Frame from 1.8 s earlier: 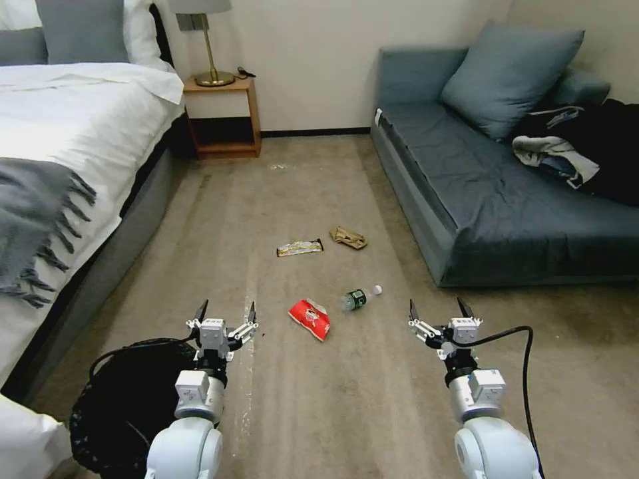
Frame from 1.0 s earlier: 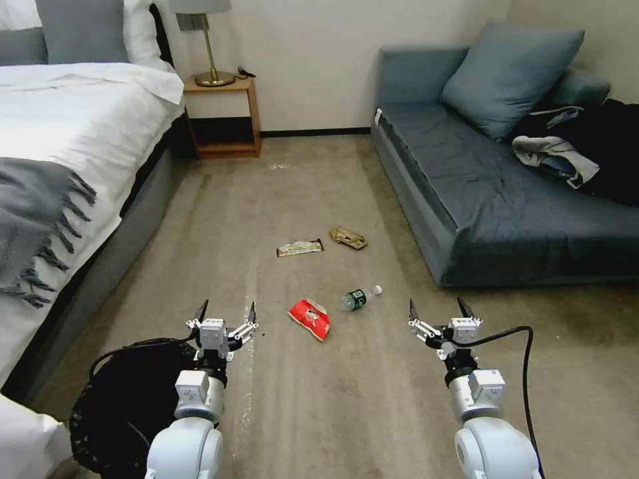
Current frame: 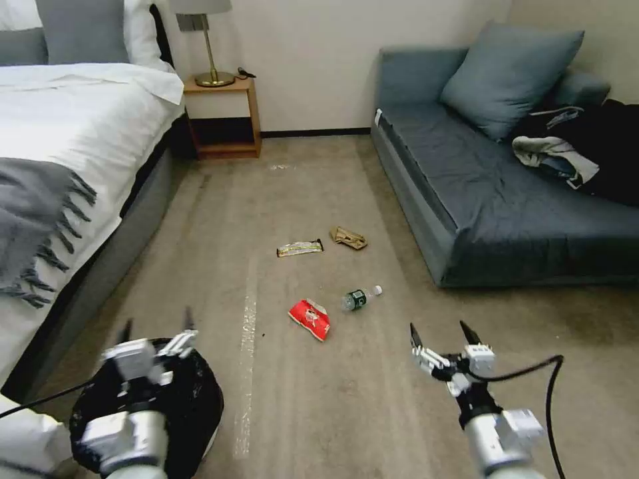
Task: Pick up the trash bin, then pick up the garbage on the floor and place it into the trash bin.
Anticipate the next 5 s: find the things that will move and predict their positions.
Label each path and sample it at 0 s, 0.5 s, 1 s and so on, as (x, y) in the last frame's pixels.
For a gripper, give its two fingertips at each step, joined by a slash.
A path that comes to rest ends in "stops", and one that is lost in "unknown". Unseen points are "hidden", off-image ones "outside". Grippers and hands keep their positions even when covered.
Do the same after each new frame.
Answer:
robot's left gripper: (133, 321)/(188, 309) (105, 328)/(164, 315) (37, 368)/(105, 351) (41, 404)/(105, 387) (74, 425)/(130, 405) (84, 425)/(123, 410) (80, 381)/(91, 376) (70, 377)/(71, 377) (77, 396)/(80, 395) (70, 405)/(106, 390) (68, 429)/(125, 404)
robot's right gripper: (462, 324)/(413, 325) (468, 347)/(419, 347) (473, 342)/(424, 342) (472, 339)/(424, 339) (484, 337)/(434, 336) (483, 341)/(432, 340) (473, 342)/(423, 341) (469, 343)/(420, 341) stops

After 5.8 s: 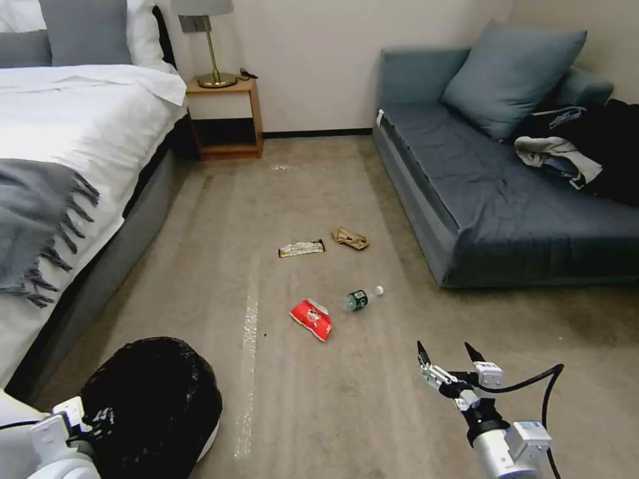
trash bin with black liner: (149, 412) (146, 405) (144, 398) (141, 390) (139, 383) (136, 384) (133, 383) (132, 380) (131, 379) (134, 377) (140, 373)
red snack bag: (310, 319) (310, 319) (310, 319) (310, 319) (310, 319) (310, 323) (309, 339) (309, 359) (308, 383) (308, 395) (308, 400)
plastic bottle with green label: (360, 298) (360, 298) (360, 298) (360, 298) (360, 298) (360, 302) (361, 316) (364, 335) (367, 355) (368, 366) (368, 370)
silver and yellow wrapper: (300, 247) (300, 247) (300, 247) (300, 247) (300, 247) (299, 250) (298, 260) (297, 272) (296, 286) (295, 293) (295, 296)
crumpled brown paper: (348, 237) (348, 237) (348, 237) (348, 237) (348, 237) (348, 240) (348, 250) (350, 262) (351, 274) (352, 281) (352, 284)
robot's left gripper: (83, 426)/(109, 413) (93, 412)/(105, 404) (92, 391)/(96, 389) (81, 374)/(85, 373) (78, 368)/(82, 367) (75, 370)/(79, 369) (71, 371)/(75, 369) (69, 368)/(73, 367) (70, 368)/(74, 367) (72, 367)/(76, 365) (88, 359)/(92, 358)
robot's right gripper: (467, 345)/(420, 344) (467, 347)/(420, 344) (467, 347)/(420, 343) (461, 344)/(415, 341) (448, 341)/(404, 342) (447, 345)/(404, 346) (447, 346)/(404, 347) (447, 348)/(403, 350) (445, 350)/(402, 352) (432, 354)/(390, 358) (391, 329)/(358, 346)

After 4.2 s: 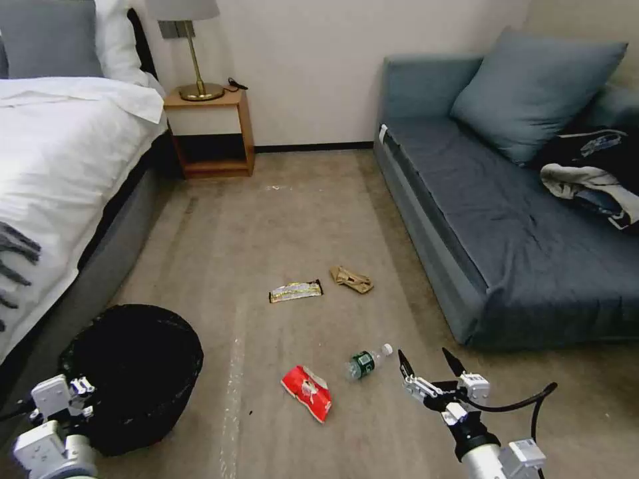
trash bin with black liner: (131, 379) (137, 376) (143, 372) (149, 368) (150, 372) (151, 375) (157, 373) (163, 369) (170, 364) (176, 363) (179, 361)
red snack bag: (308, 392) (308, 397) (308, 402) (308, 407) (311, 403) (314, 399) (276, 384) (227, 365) (179, 347) (187, 360) (192, 367)
robot's left gripper: (70, 367)/(74, 365) (74, 366)/(78, 364) (91, 356)/(95, 354) (90, 358)/(94, 357) (89, 365)/(93, 364) (94, 366)/(97, 365) (94, 370)/(98, 368) (99, 367)/(103, 366) (116, 353)/(119, 352) (128, 349)/(131, 348) (125, 350)/(128, 349)
robot's right gripper: (444, 351)/(401, 353) (417, 341)/(378, 349) (365, 340)/(336, 360) (334, 372)/(309, 397) (327, 386)/(307, 408) (322, 391)/(315, 399) (313, 382)/(313, 383) (257, 329)/(257, 329) (187, 348)/(187, 348) (201, 348)/(193, 354) (239, 342)/(212, 365)

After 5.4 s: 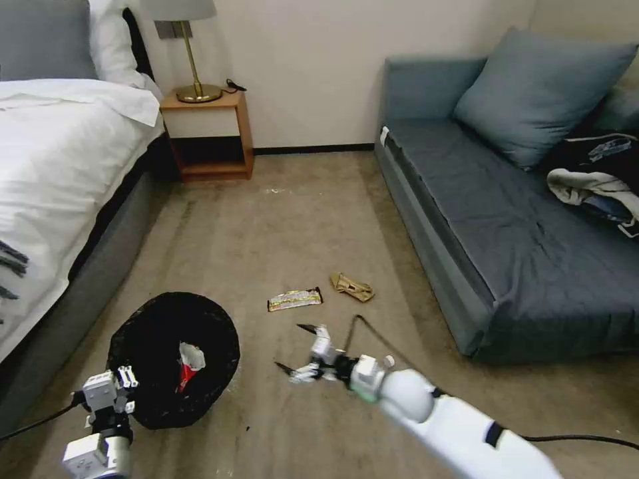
trash bin with black liner: (174, 359) (175, 361) (176, 363) (174, 363) (170, 362) (171, 361) (174, 360) (175, 358) (177, 352) (174, 349) (167, 348)
red snack bag: (191, 364) (191, 366) (191, 368) (189, 368) (186, 366) (188, 365) (191, 364) (193, 362) (197, 358) (195, 354) (189, 350)
plastic bottle with green label: (368, 375) (368, 375) (368, 375) (367, 375) (362, 376) (334, 362) (261, 333) (198, 322) (184, 323) (182, 350) (174, 373)
robot's left gripper: (119, 348)/(123, 347) (123, 350)/(126, 349) (121, 353)/(124, 352) (120, 353)/(123, 352) (114, 353)/(118, 352) (114, 351)/(118, 350) (118, 351)/(122, 350) (120, 349)/(124, 348) (122, 341)/(126, 340) (120, 342)/(124, 341) (99, 344)/(103, 342)
robot's right gripper: (296, 326)/(273, 362) (362, 359)/(360, 399) (370, 356)/(369, 394) (372, 351)/(370, 387) (362, 369)/(362, 388) (345, 363)/(343, 373) (259, 316)/(253, 325) (194, 323)/(184, 333) (190, 333)/(180, 343) (209, 331)/(181, 360) (284, 285)/(246, 306)

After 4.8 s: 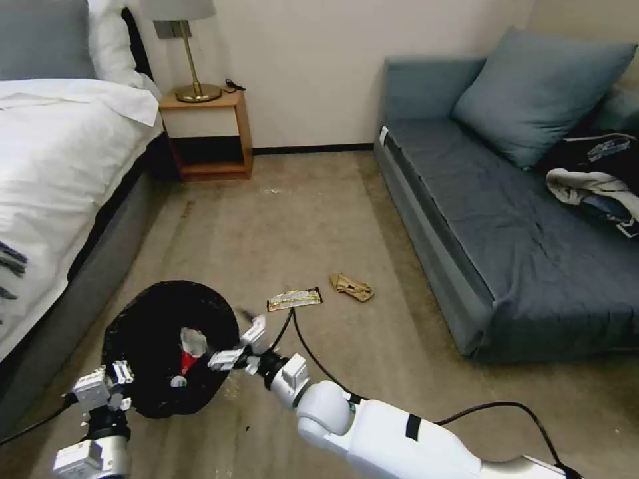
trash bin with black liner: (171, 348) (162, 348) (153, 348) (153, 349) (154, 350) (154, 349) (154, 348) (155, 346) (154, 344) (157, 347) (161, 352)
red snack bag: (193, 350) (183, 350) (173, 350) (173, 351) (173, 352) (173, 351) (174, 350) (175, 347) (174, 345) (176, 348) (179, 353)
plastic bottle with green label: (178, 373) (169, 374) (160, 374) (160, 375) (161, 376) (161, 375) (161, 374) (162, 372) (161, 370) (163, 372) (166, 377)
silver and yellow wrapper: (295, 299) (295, 299) (295, 299) (293, 315) (292, 331) (291, 351) (290, 374) (288, 394) (288, 402) stops
crumpled brown paper: (352, 287) (352, 287) (352, 287) (354, 302) (355, 317) (357, 336) (359, 357) (362, 376) (362, 383) stops
robot's left gripper: (113, 341)/(117, 340) (95, 342)/(99, 341) (94, 341)/(98, 340) (97, 344)/(101, 343) (95, 344)/(99, 342) (99, 344)/(103, 342) (96, 343)/(100, 342) (97, 336)/(100, 335) (95, 337)/(99, 336) (100, 342)/(104, 341) (106, 347)/(109, 346)
robot's right gripper: (239, 309)/(202, 339) (320, 296)/(284, 313) (327, 314)/(293, 331) (326, 315)/(292, 331) (324, 317)/(290, 334) (319, 319)/(286, 338) (313, 318)/(280, 338) (301, 320)/(272, 345) (286, 348)/(267, 379) (297, 370)/(283, 403) (306, 388)/(297, 415)

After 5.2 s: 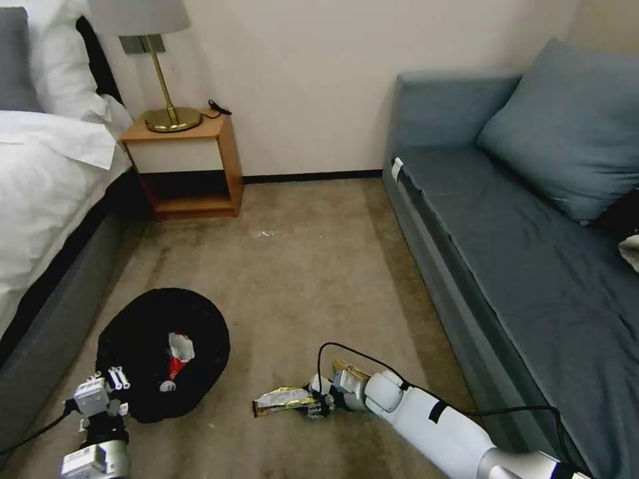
silver and yellow wrapper: (288, 400) (277, 368) (256, 341) (196, 336) (135, 330) (173, 337) (183, 336) (182, 344) (170, 374) (172, 374) (176, 373)
robot's right gripper: (307, 391)/(300, 411) (297, 389)/(297, 390) (276, 330)/(276, 330) (187, 314)/(187, 314) (153, 348)/(153, 348) (196, 351)/(196, 351) (198, 340)/(185, 349) (219, 331)/(190, 356) (262, 353)/(237, 389) (339, 353)/(319, 383) (357, 366)/(341, 390)

